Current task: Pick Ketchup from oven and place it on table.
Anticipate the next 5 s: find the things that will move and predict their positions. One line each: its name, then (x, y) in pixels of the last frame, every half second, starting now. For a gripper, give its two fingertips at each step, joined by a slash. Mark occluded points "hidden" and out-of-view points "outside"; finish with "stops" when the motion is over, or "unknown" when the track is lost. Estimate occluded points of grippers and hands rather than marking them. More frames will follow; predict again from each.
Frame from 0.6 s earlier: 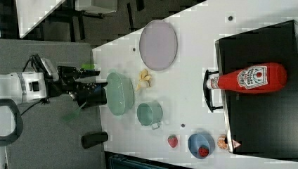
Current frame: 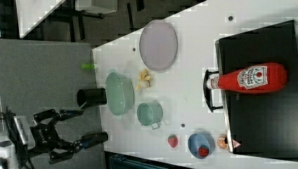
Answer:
red ketchup bottle: (251, 79) (251, 79) (251, 79) (252, 79) (253, 78) (256, 80) (255, 81) (253, 76) (251, 71) stops
black robot gripper: (84, 112)/(99, 138) (136, 99)/(149, 128) (188, 86)/(198, 119) (226, 79)/(231, 113) (251, 77)/(250, 110) (253, 80)/(252, 99) (251, 82)/(252, 97) (215, 76)/(218, 95) (170, 70)/(175, 93) (139, 76)/(144, 92) (120, 82)/(126, 93)

